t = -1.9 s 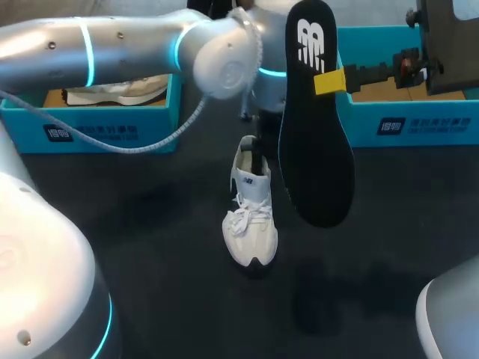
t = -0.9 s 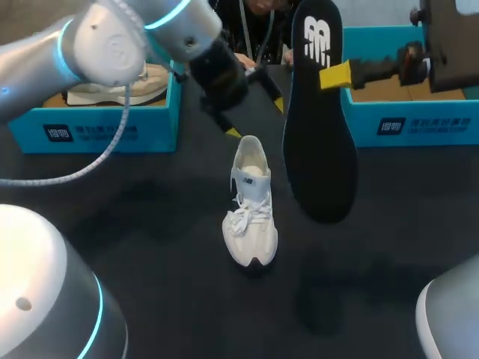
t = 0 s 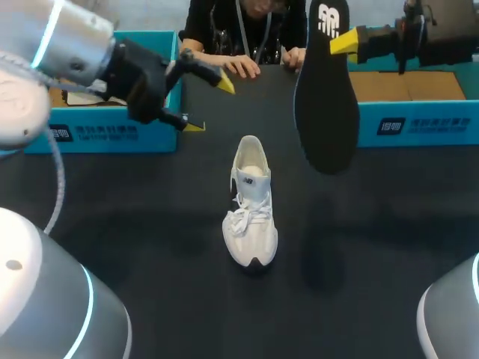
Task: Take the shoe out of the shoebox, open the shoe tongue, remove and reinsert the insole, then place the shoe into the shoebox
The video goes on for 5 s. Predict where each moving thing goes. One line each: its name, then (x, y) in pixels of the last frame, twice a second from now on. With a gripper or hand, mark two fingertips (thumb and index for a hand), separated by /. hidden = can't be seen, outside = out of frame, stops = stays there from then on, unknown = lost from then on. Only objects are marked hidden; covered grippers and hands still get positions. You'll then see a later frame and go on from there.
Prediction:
black and blue insole: (326, 84) (314, 76) (289, 103) (249, 105) (231, 109) (221, 115) (212, 115) (203, 112) (196, 110) (195, 109) (193, 113)
hand on the left: (252, 64)/(260, 73) (254, 64)/(263, 70) (254, 64)/(263, 72) (243, 63)/(250, 71) outside (249, 61)/(257, 69) (251, 62)/(260, 70) (254, 63)/(263, 70) (253, 62)/(261, 68) (250, 61)/(259, 63) (249, 61)/(258, 64)
robot's left gripper: (231, 92)/(205, 125) (203, 93)/(190, 128) (194, 97)/(193, 131) (205, 98)/(206, 132) (213, 98)/(214, 124) (225, 103)/(224, 116) (225, 110)/(225, 112) (212, 108)/(212, 111) (205, 102)/(205, 104) stops
robot's right gripper: (330, 50)/(330, 50) (314, 42)/(314, 43) (285, 68)/(285, 69) (254, 73)/(254, 74) (234, 76)/(235, 77) (224, 83)/(225, 84) (228, 79)/(230, 89) (255, 75)/(263, 110) (295, 79)/(295, 112) (302, 79)/(302, 112) (302, 79)/(302, 112)

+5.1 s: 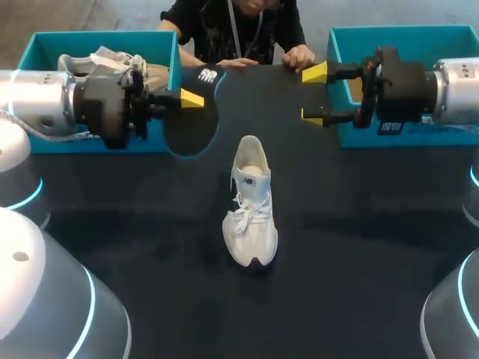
black and blue insole: (193, 114) (180, 105) (185, 104) (185, 103) (185, 105) (189, 113) (194, 123) (200, 132) (207, 133) (210, 135) (213, 134)
hand on the left: (249, 61)/(258, 64) (245, 63)/(253, 64) (239, 62)/(247, 64) (238, 61)/(247, 63) (232, 62)/(240, 65) (237, 63)/(247, 65) (242, 63)/(251, 69) (246, 64)/(253, 72) (247, 64)/(254, 72) stops
robot's left gripper: (202, 104)/(202, 107) (186, 100)/(187, 103) (192, 102)/(192, 106) (191, 106)/(191, 109) (193, 104)/(192, 105) (193, 105)/(193, 105) (202, 115)/(201, 113) (205, 117)/(204, 115) (212, 116)/(212, 114) (215, 117)/(214, 115) (216, 117)/(216, 115)
robot's right gripper: (302, 79)/(302, 112) (302, 79)/(302, 112) (302, 79)/(302, 112) (302, 79)/(302, 112) (302, 79)/(302, 112) (302, 79)/(301, 112) (300, 81)/(302, 113) (285, 65)/(301, 98) (259, 48)/(293, 79) (237, 51)/(285, 73) (210, 61)/(264, 72)

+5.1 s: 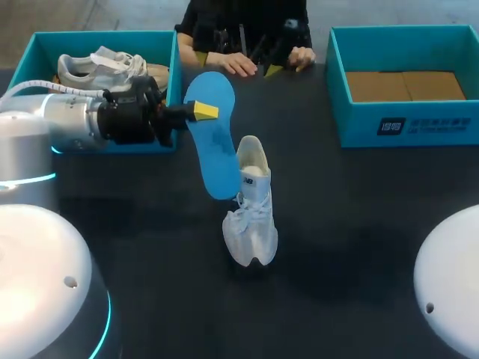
black and blue insole: (214, 133) (223, 129) stops
hand on the left: (249, 62)/(257, 70) (244, 60)/(248, 68) (240, 59)/(245, 64) (244, 61)/(253, 64) (244, 61)/(253, 64) (243, 61)/(252, 64) (243, 61)/(251, 64) (239, 61)/(245, 64) (237, 61)/(242, 68) (238, 63)/(244, 71) (240, 62)/(246, 71)
robot's left gripper: (218, 115)/(217, 113) (227, 111)/(227, 109) stops
robot's right gripper: (204, 63)/(260, 72) (183, 78)/(239, 79) (181, 89)/(237, 86) (179, 93)/(233, 89) (180, 89)/(235, 89) (208, 82)/(263, 84) (241, 82)/(293, 88) (264, 88)/(311, 99) (274, 91)/(309, 109) (282, 95)/(302, 120) (288, 102)/(292, 131)

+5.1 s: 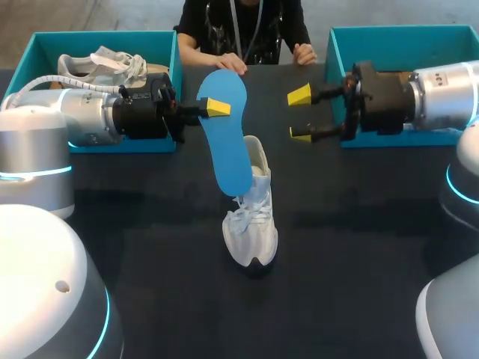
black and blue insole: (225, 130) (226, 130) (224, 124) (220, 108) (216, 92) (214, 88) (213, 96) (212, 99) (216, 104) (222, 106) (231, 107)
hand on the left: (240, 61)/(247, 70) (245, 62)/(252, 71) (249, 62)/(255, 71) (249, 61)/(256, 70) (249, 60)/(256, 69) (248, 60)/(254, 67) (247, 59)/(253, 66) (247, 59)/(253, 65) (207, 42)/(208, 51) (153, 21)/(146, 30) outside
hand on the right: (294, 58)/(299, 63) (294, 58)/(299, 63) (288, 58)/(293, 64) (273, 59)/(278, 64) (259, 61)/(263, 65) (251, 61)/(255, 65) (251, 62)/(255, 65) (250, 61)/(254, 65) (251, 59)/(250, 67) (261, 57)/(256, 64) outside
robot's left gripper: (230, 112)/(229, 110) (230, 112)/(229, 110) (228, 115)/(227, 113) (222, 107)/(222, 107) (222, 91)/(222, 93) (223, 98)/(222, 100) (222, 100)/(222, 103) (221, 99)/(220, 101) (224, 97)/(224, 99) (228, 103)/(228, 105) (238, 104)/(238, 106)

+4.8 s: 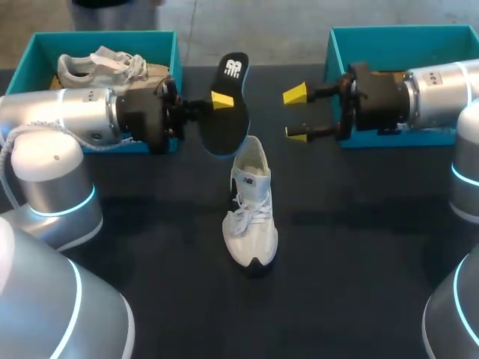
black and blue insole: (225, 107) (241, 106) (256, 105) (264, 105) (269, 106) (287, 100) (305, 93) (305, 77) (293, 60) (286, 57) (281, 55)
robot's left gripper: (232, 104)/(232, 106) (248, 105)/(248, 107) (262, 102)/(263, 104) (270, 101)/(270, 103) (272, 102)/(273, 104) (282, 69)/(288, 96) (282, 76)/(283, 109) (250, 83)/(249, 113) (214, 89)/(214, 115) (196, 90)/(197, 113) (197, 89)/(197, 113)
robot's right gripper: (284, 101)/(286, 130) (270, 99)/(274, 129) (263, 106)/(266, 126) (263, 112)/(265, 123) (265, 120)/(265, 122) (282, 116)/(282, 117) (304, 105)/(304, 107) (304, 93)/(304, 94) (292, 82)/(292, 83) (281, 79)/(281, 79) (281, 79)/(281, 79)

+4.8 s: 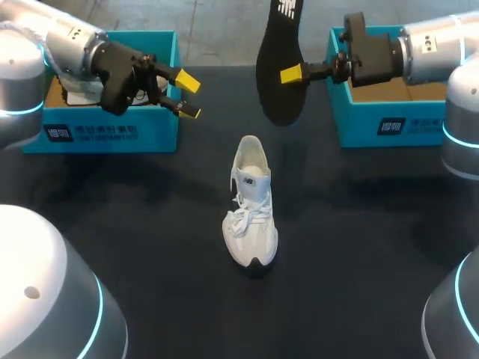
black and blue insole: (281, 55) (281, 55) (284, 48) (278, 43) (263, 52) (260, 61) (259, 67) (258, 74) (257, 81) (258, 88) (258, 92)
hand on the left: outside outside outside outside outside outside outside outside outside (169, 23)/(165, 31) (210, 44)/(208, 52)
robot's left gripper: (197, 89)/(197, 113) (197, 90)/(197, 113) (197, 90)/(197, 112) (191, 93)/(190, 109) (191, 103)/(190, 117) (200, 110)/(196, 123) (210, 111)/(202, 125) (217, 115)/(206, 132) (222, 119)/(210, 143) (226, 114)/(214, 143) (228, 114)/(215, 143)
robot's right gripper: (281, 79)/(281, 79) (281, 79)/(281, 79) (285, 70)/(285, 71) (277, 69)/(278, 69) (263, 76)/(264, 76) (260, 86)/(260, 86) (260, 86)/(260, 86) (259, 98)/(260, 98) (257, 107)/(257, 107) (258, 115)/(258, 115) (258, 117)/(259, 116)

